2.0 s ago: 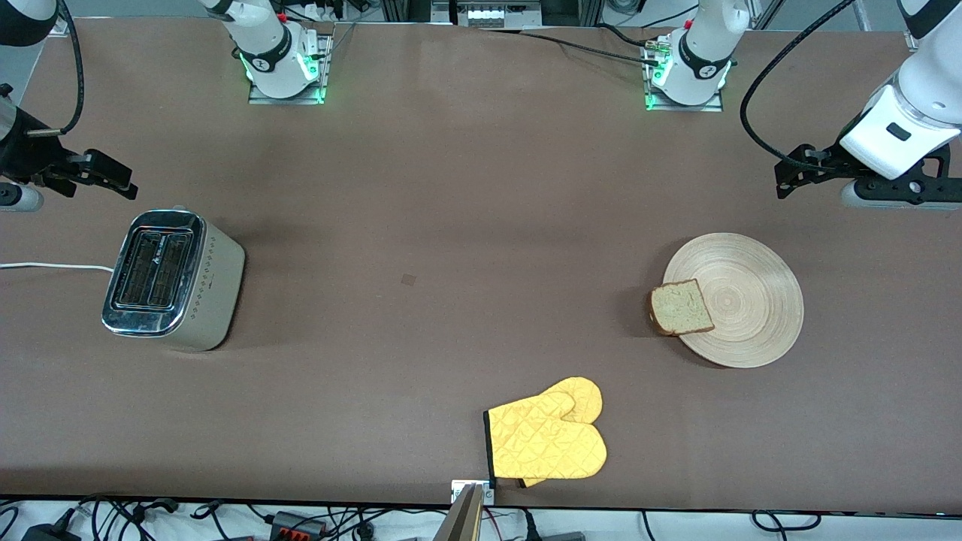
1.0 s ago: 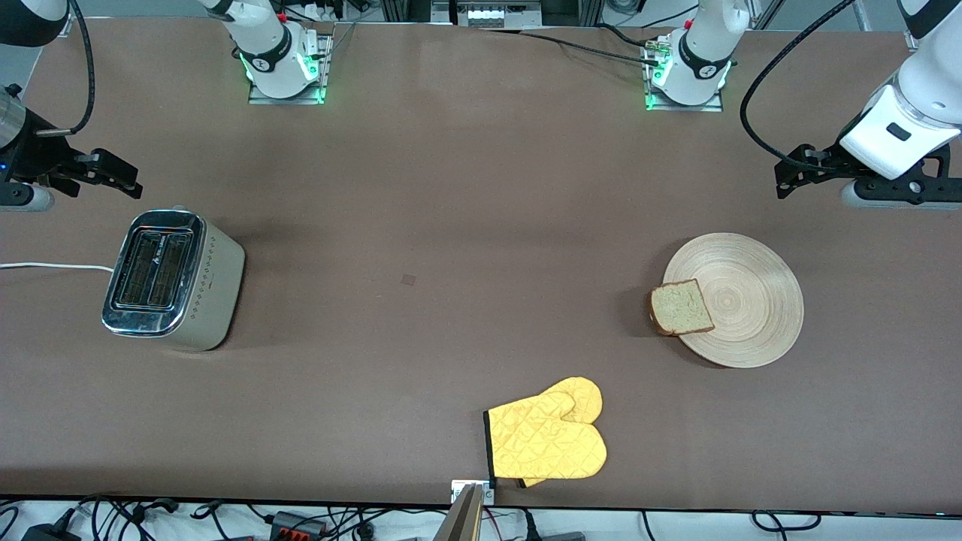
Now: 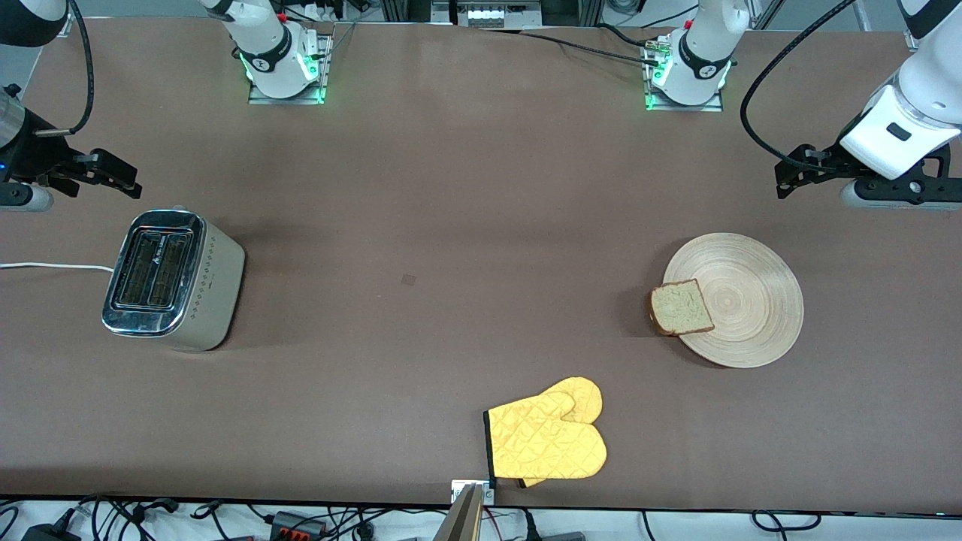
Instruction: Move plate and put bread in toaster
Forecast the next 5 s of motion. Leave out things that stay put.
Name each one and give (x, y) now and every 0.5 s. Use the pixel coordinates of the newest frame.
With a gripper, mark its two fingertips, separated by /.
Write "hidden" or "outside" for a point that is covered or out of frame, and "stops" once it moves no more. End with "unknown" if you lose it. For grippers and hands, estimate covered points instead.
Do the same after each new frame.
robot's left gripper: (781, 194)/(843, 195) (797, 207)/(856, 205) (794, 222)/(847, 217) (817, 246)/(856, 242) (826, 276)/(843, 274) (803, 291)/(805, 293) (806, 293)/(808, 301) (793, 297)/(793, 306) (780, 299)/(780, 304) stops

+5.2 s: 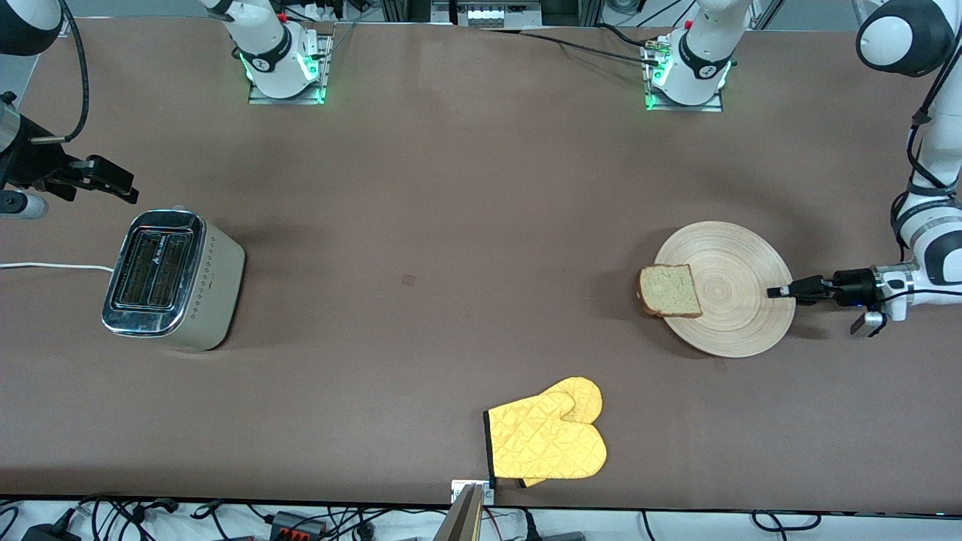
round wooden plate: (724, 289) (655, 286) (570, 291) (510, 283) (492, 277) stops
slice of bread: (669, 290) (598, 282) (513, 289) (453, 281) (436, 275) stops
robot's left gripper: (769, 294)/(769, 295) (697, 296)/(697, 297) (611, 304)/(612, 305) (554, 290)/(555, 291) (536, 284)/(538, 286) (548, 286)/(556, 298) (615, 285)/(620, 306) (669, 267)/(687, 291) (695, 239)/(737, 261) (737, 233)/(795, 250) (804, 227)/(866, 231)
robot's right gripper: (76, 196)/(133, 198) (77, 196)/(133, 198) (95, 204)/(149, 205) (140, 216)/(192, 213) (189, 243)/(235, 239) (242, 251)/(287, 242) (307, 266)/(344, 260) (367, 275)/(400, 272) (392, 271)/(423, 266) (402, 272)/(424, 268) (413, 275)/(418, 273)

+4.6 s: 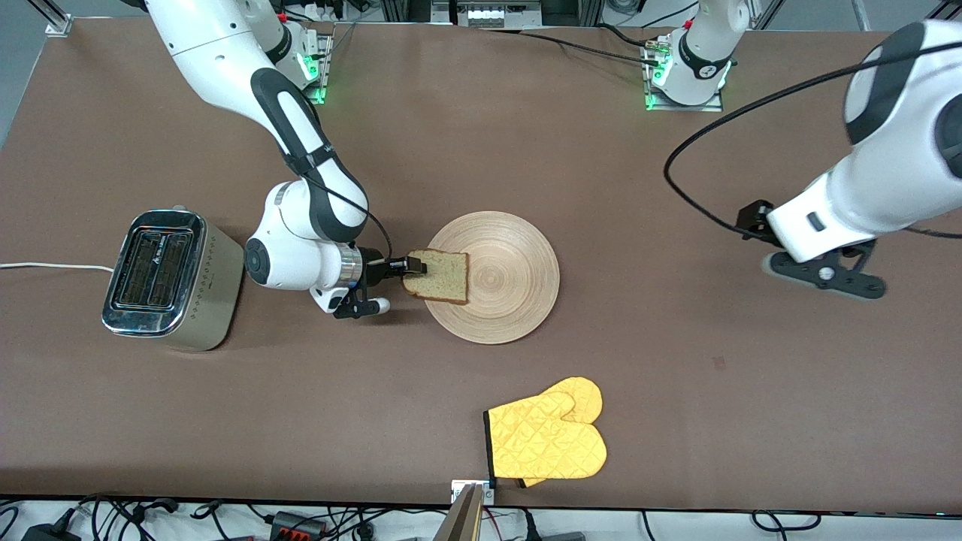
slice of bread: (434, 275) (436, 282) (339, 273) (224, 249) (150, 236) (145, 248) (146, 255) (153, 259) stops
robot's left gripper: (748, 234)/(808, 250) (814, 226)/(875, 229) (788, 203)/(851, 207) (779, 199)/(840, 204) stops
robot's right gripper: (404, 272)/(423, 268) (410, 277)/(415, 276) (328, 267)/(332, 266) (158, 221)/(163, 221) (131, 223)/(137, 223) (115, 233)/(121, 234) (122, 241)/(128, 242) (141, 253)/(146, 253) (153, 253)/(158, 253) (146, 252)/(156, 254) (116, 258)/(161, 263)

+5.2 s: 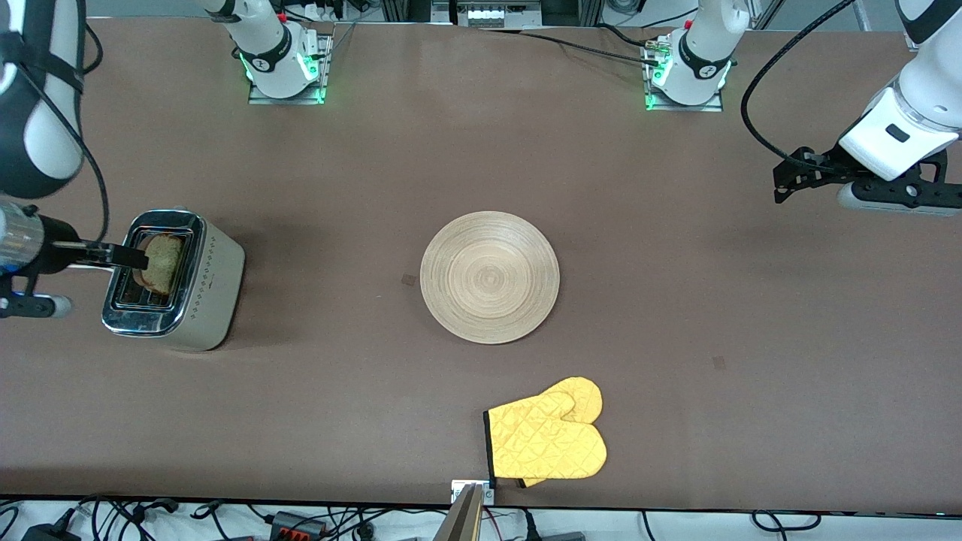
robot's right gripper: (90, 257)/(143, 262) (62, 249)/(119, 254) (62, 251)/(120, 255) (46, 266)/(104, 268) (46, 255)/(102, 257) (56, 219)/(114, 222) (65, 194)/(123, 197) stops

